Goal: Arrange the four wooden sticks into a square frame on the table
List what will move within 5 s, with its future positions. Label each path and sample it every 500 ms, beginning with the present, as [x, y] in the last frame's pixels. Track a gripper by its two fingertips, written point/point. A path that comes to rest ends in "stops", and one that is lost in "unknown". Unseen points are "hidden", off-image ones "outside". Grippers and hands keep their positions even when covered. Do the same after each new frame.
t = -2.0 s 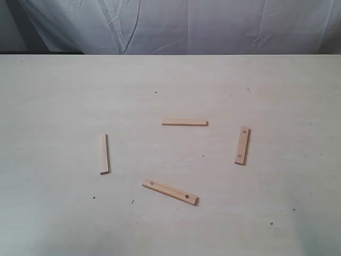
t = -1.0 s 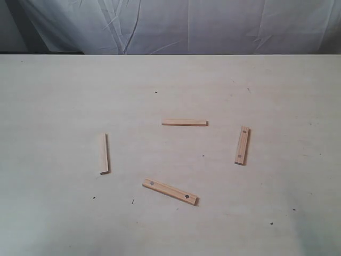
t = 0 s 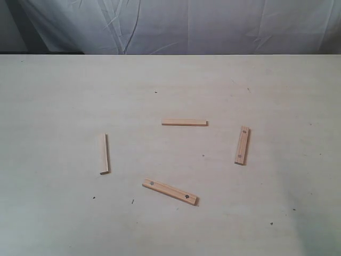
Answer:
wooden stick with two dots: [242, 146] [242, 146] [242, 146] [243, 146] [244, 146] [215, 119] [201, 137] [204, 137] stops
robot's left gripper: outside outside [39, 98]/[39, 98] [70, 125]/[70, 125] [72, 120]/[72, 120] [74, 117]/[75, 117] [75, 114]/[76, 114] [75, 114]/[76, 114] [75, 115]/[76, 115] [95, 138]/[111, 137] [91, 153]/[112, 153]
robot's right gripper: outside outside [268, 117]/[268, 117] [233, 130]/[253, 134] [237, 150]/[247, 152] [208, 123]/[218, 124] [195, 141]/[205, 142] [198, 142]/[208, 142] [196, 139]/[213, 140] [229, 109]/[248, 112] [230, 105]/[249, 108]

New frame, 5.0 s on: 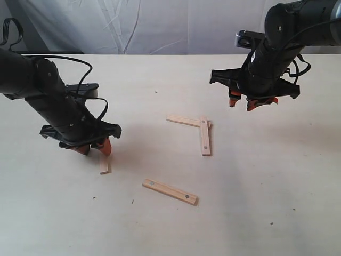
plain wooden stick: [103, 154] [102, 152] [93, 148] [93, 147] [113, 144] [144, 138] [168, 132] [165, 130] stops
robot's left gripper: [91, 153]/[112, 153] [100, 150]/[100, 150] [84, 133]/[100, 138] [87, 150]/[95, 153] [133, 118]/[141, 122] [163, 138]/[172, 141] [166, 134]/[175, 136] [161, 133]/[169, 135] [159, 131]/[174, 135] [158, 115]/[160, 115] [165, 131]/[165, 131]
robot's right gripper: [230, 105]/[249, 108] [230, 104]/[249, 106] [229, 101]/[247, 104] [228, 101]/[247, 103] [261, 97]/[280, 101] [265, 96]/[284, 99] [265, 96]/[284, 99] [266, 97]/[284, 100] [262, 104]/[281, 107] [238, 126]/[238, 126] [226, 134]/[226, 134]

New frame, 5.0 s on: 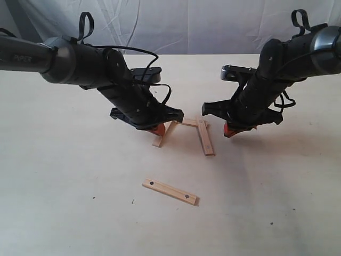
wooden stick with two dots: [205, 136] [205, 136] [202, 136] [200, 137] [200, 137] [200, 137] [200, 137] [199, 137] stops
wooden stick with two dots: [170, 192] [170, 192] [170, 192] [170, 192] [170, 192] [170, 192] [168, 176] [176, 136] [176, 143] stops
robot's left gripper: [165, 131]/[165, 131] [166, 135]/[166, 135] [166, 135]/[166, 135] [165, 133]/[166, 133] [75, 94]/[76, 94] [66, 93]/[66, 93] [67, 90]/[67, 90] [68, 87]/[68, 87] [68, 86]/[68, 86] [68, 84]/[69, 84] [26, 61]/[26, 61]
robot's right gripper: [226, 134]/[226, 134] [214, 145]/[214, 145] [208, 148]/[208, 148] [206, 144]/[206, 144] [184, 152]/[194, 146] [155, 201]/[165, 181] [162, 190]/[166, 181] [172, 141]/[176, 133] [172, 148]/[175, 139] [167, 143]/[178, 127] [250, 81]/[250, 81]

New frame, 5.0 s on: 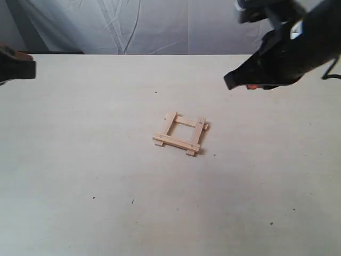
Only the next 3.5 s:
robot's left gripper: [26, 61]/[26, 61] outside outside outside outside outside outside outside
robot's right gripper: [250, 81]/[250, 81] outside outside outside stops

